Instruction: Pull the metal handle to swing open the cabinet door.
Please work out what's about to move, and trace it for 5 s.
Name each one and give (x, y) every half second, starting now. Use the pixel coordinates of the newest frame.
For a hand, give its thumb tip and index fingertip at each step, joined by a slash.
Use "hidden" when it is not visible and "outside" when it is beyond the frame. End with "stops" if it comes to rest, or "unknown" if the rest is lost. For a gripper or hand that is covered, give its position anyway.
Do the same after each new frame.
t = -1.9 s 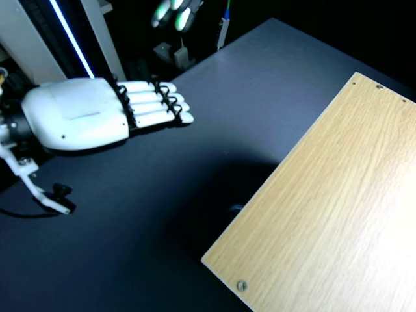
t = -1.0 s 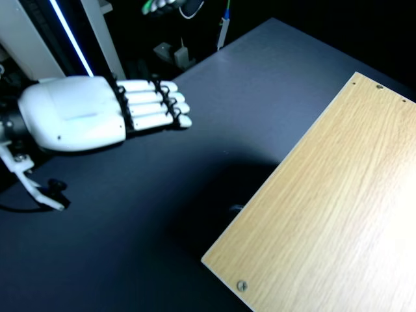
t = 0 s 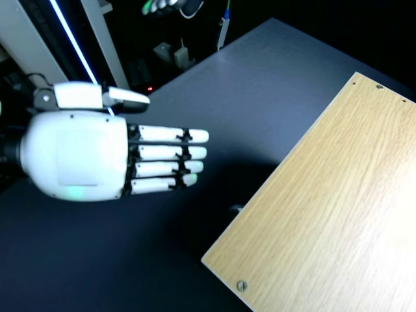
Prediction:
red-brown cabinet door with metal handle: (257, 191) (257, 191) (257, 191) (257, 191) (257, 191) (257, 191) (257, 191) (257, 191) (257, 191) (257, 191) (249, 180)
left robot hand: (149, 101)/(208, 136) (164, 133)/(218, 185) (161, 158)/(214, 216) (166, 160)/(214, 216) (171, 163)/(213, 216) (177, 166)/(215, 219) (187, 171)/(219, 227) (196, 176)/(223, 235) (202, 169)/(231, 224) (202, 168)/(233, 222) (195, 159)/(222, 214)

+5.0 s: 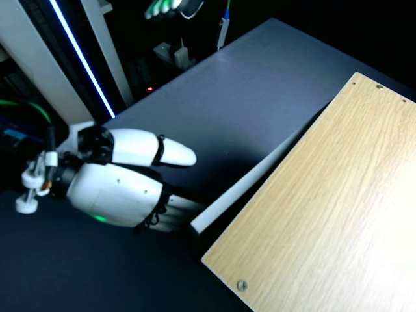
red-brown cabinet door with metal handle: (249, 180) (244, 173) (240, 165) (237, 158) stops
left robot hand: (195, 159)/(222, 214) (189, 151)/(208, 201) (183, 140)/(199, 188) (176, 133)/(190, 179) (171, 131)/(186, 176) (162, 135)/(183, 178) (144, 137)/(177, 180) (129, 133)/(171, 176) (122, 147)/(167, 189) (117, 177)/(162, 224) (136, 184)/(176, 236)

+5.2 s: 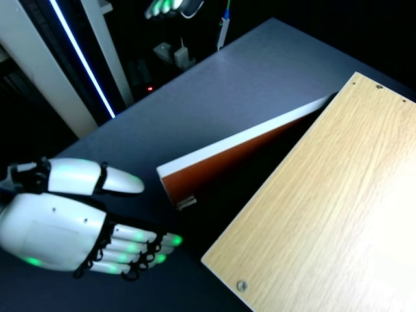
red-brown cabinet door with metal handle: (237, 159) (236, 155) (235, 151) (235, 145) (234, 134) (238, 118) (242, 109) (246, 105) (249, 101) (253, 96) (258, 93)
left robot hand: (143, 187)/(181, 240) (149, 171)/(188, 223) (155, 155)/(194, 205) (157, 136)/(199, 184) (148, 106)/(198, 150) (140, 83)/(191, 117) (136, 68)/(188, 96) (140, 62)/(191, 88) (144, 56)/(194, 79) (150, 52)/(198, 74) (159, 53)/(204, 75)

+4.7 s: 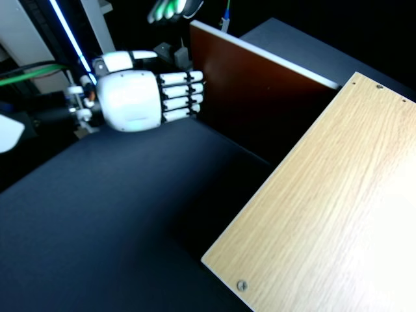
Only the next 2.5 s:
left robot hand: (157, 55)/(202, 75) (160, 53)/(205, 74) (157, 46)/(203, 67) (161, 53)/(206, 73) (167, 64)/(211, 85) (178, 95)/(224, 119)

